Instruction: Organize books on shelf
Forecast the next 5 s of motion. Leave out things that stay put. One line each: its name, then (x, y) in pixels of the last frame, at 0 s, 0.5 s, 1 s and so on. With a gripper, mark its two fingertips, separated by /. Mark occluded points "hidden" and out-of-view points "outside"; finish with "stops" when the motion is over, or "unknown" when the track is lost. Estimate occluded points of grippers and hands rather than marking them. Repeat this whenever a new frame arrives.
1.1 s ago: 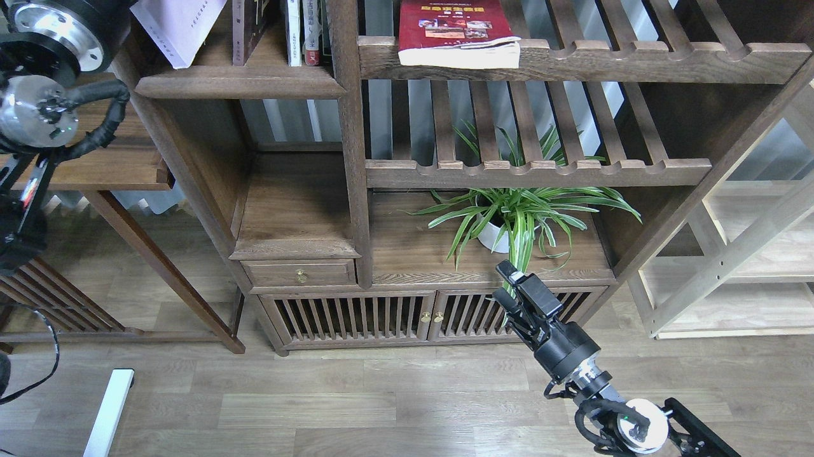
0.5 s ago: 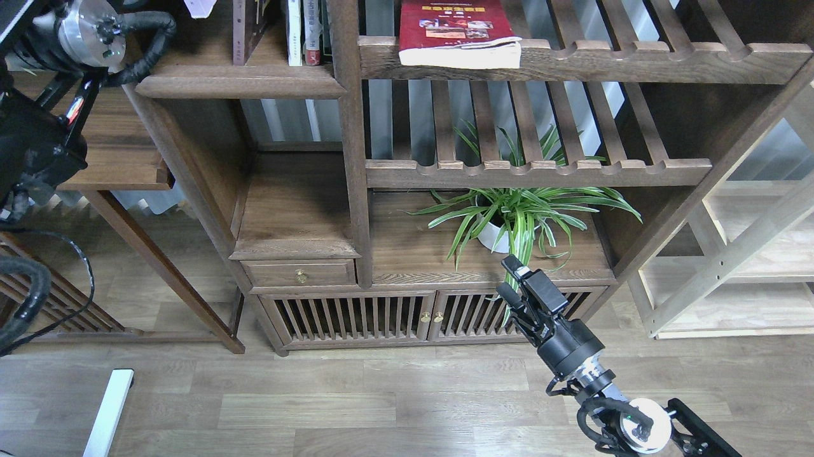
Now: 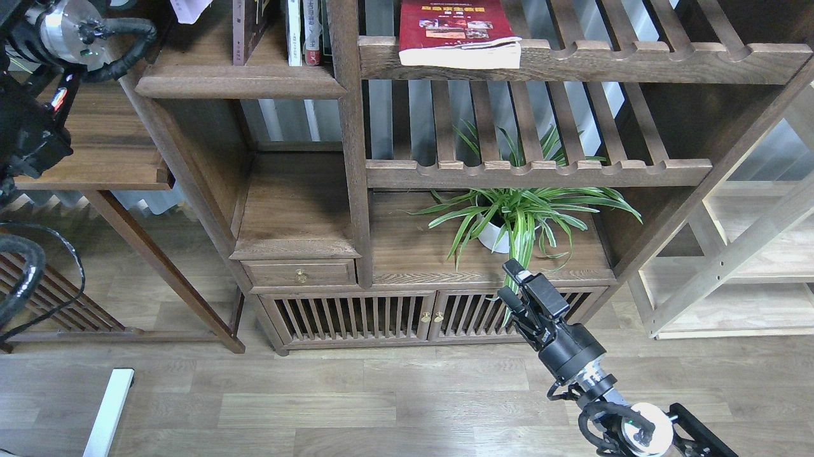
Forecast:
pale lavender book: (189, 6) (214, 19) (229, 22) (225, 22) stops
robot's left gripper: outside outside outside outside outside outside outside outside/(353, 28) (356, 97)/(404, 158) (346, 97)/(393, 156) (349, 103)/(397, 163)
robot's right gripper: (523, 265)/(482, 291) (521, 269)/(479, 294) (523, 278)/(481, 303) (521, 284)/(480, 309) (523, 283)/(482, 309) (521, 279)/(478, 305) (520, 249)/(477, 278) (486, 189)/(439, 220) (462, 95)/(408, 134) (467, 79)/(416, 112) (469, 58)/(419, 88)

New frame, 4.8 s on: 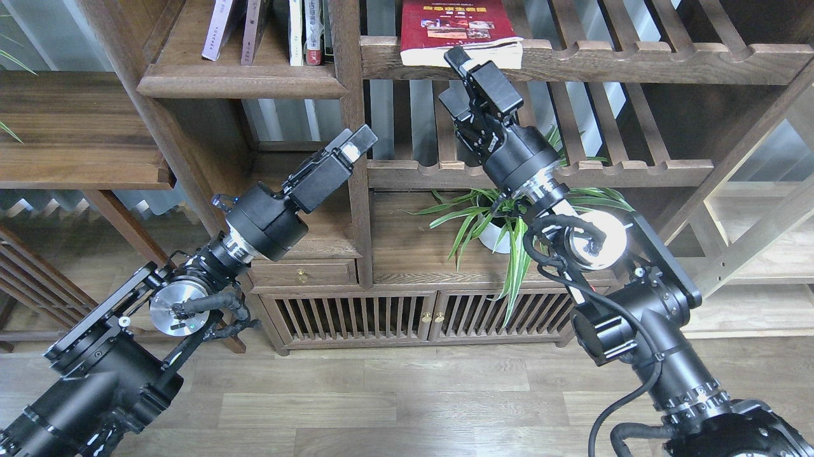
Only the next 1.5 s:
robot's left gripper: (346, 102)/(393, 161) (352, 110)/(399, 170) (355, 115)/(400, 174) (356, 119)/(401, 178)
robot's right gripper: (469, 63)/(418, 94) (467, 45)/(422, 68) (478, 53)/(446, 66) (475, 44)/(471, 46)

